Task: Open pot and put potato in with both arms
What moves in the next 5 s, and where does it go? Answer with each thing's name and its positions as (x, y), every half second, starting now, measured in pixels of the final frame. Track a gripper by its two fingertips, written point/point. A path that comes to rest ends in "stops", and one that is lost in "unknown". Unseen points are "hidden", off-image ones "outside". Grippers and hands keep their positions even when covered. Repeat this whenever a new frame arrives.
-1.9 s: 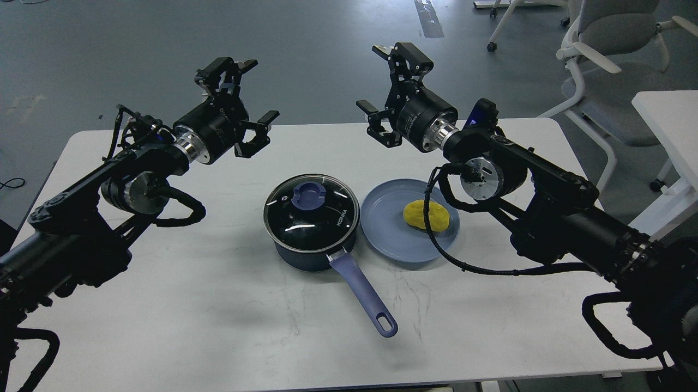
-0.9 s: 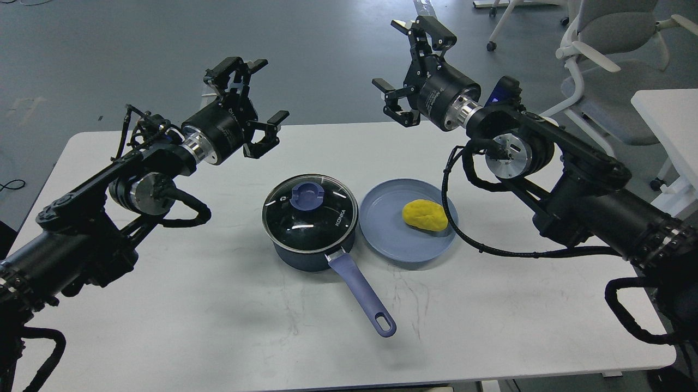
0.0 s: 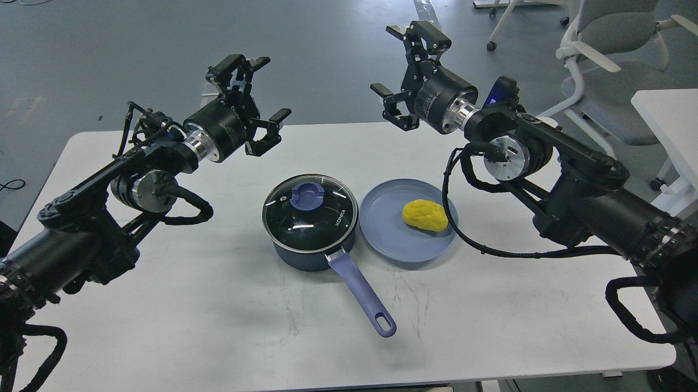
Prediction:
robot's left gripper: (259, 57)/(281, 103) (279, 25)/(291, 75) (374, 86)/(339, 78) (342, 189)/(314, 154) (328, 201)/(301, 168) (335, 209)/(311, 177) (336, 208)/(312, 177) (345, 203)/(321, 171) (343, 207)/(318, 176) (339, 204)/(314, 174) (335, 204)/(313, 178)
robot's right gripper: (391, 30)/(375, 82) (394, 32)/(378, 84) (421, 35)/(401, 85) (461, 50)/(435, 96) (469, 56)/(443, 101) (472, 62)/(447, 107) (477, 66)/(452, 110) (478, 68)/(453, 112) (479, 75)/(454, 118) (479, 78)/(454, 121) (479, 82)/(454, 125)

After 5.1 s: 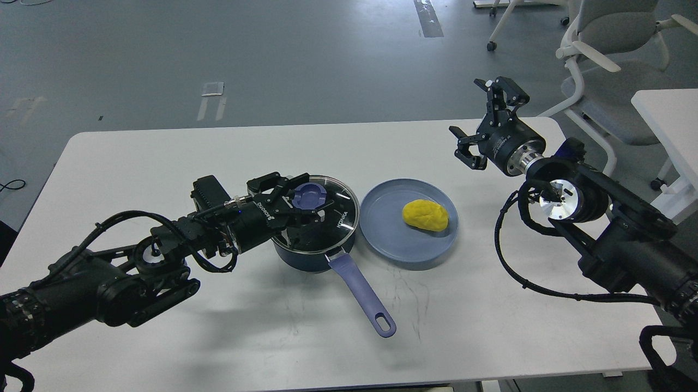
glass lid with blue knob: (312, 213) (313, 214) (317, 197) (286, 171) (196, 171) (182, 200) (186, 221) (201, 237) (209, 244) stops
robot's left gripper: (334, 201)/(315, 180) (332, 204)/(318, 187) (336, 181)/(320, 165) (300, 152)/(284, 138) (208, 149)/(193, 139) (191, 186)/(176, 179) (205, 202)/(190, 194) (217, 216)/(199, 207) (228, 225)/(197, 209) (229, 203)/(197, 187) (205, 146)/(170, 133)
robot's right gripper: (478, 83)/(454, 125) (480, 88)/(456, 130) (481, 89)/(458, 131) (484, 83)/(460, 125) (488, 79)/(463, 122) stops

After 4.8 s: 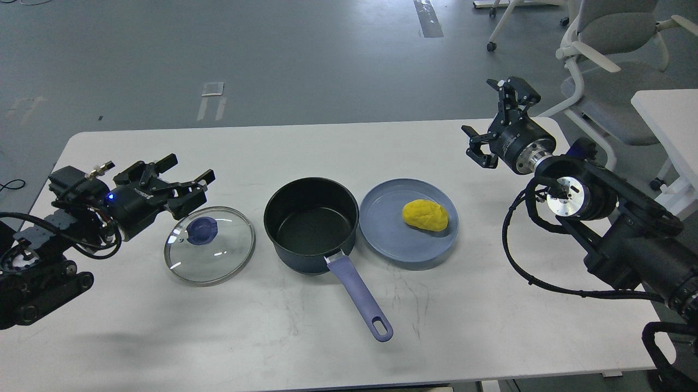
robot's left gripper: (213, 172)/(179, 158) (163, 21)/(134, 35) outside/(243, 23) (287, 33)/(286, 83) (241, 27)/(264, 78) (218, 39)/(243, 88) (225, 50)/(250, 99) (226, 54)/(250, 103) (226, 59)/(251, 108) stops
robot's right gripper: (491, 83)/(467, 125) (488, 76)/(464, 119) (467, 36)/(448, 85) (408, 53)/(399, 101) (406, 45)/(415, 85) (422, 77)/(447, 95) (424, 179)/(453, 180) (418, 202)/(446, 192) (411, 216)/(436, 204) (410, 220)/(434, 207) (420, 218)/(423, 217)

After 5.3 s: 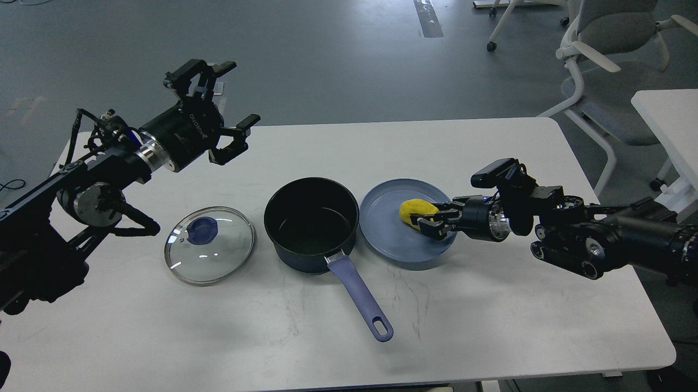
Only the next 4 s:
yellow potato: (422, 216) (395, 135) (319, 173) (312, 188) (326, 207) (336, 219) stops
robot's left gripper: (225, 62)/(250, 110) (226, 63)/(250, 111) (227, 63)/(251, 111) (228, 64)/(252, 111) (225, 63)/(250, 110) (220, 58)/(247, 105) (211, 72)/(241, 116) (214, 82)/(244, 125) (215, 91)/(244, 133)
robot's right gripper: (422, 216)/(422, 216) (403, 142)/(403, 142) (324, 172)/(324, 172) (309, 188)/(309, 188) (293, 202)/(323, 182) (324, 59)/(342, 96) (375, 40)/(361, 91) (384, 54)/(369, 103) (386, 59)/(370, 107)

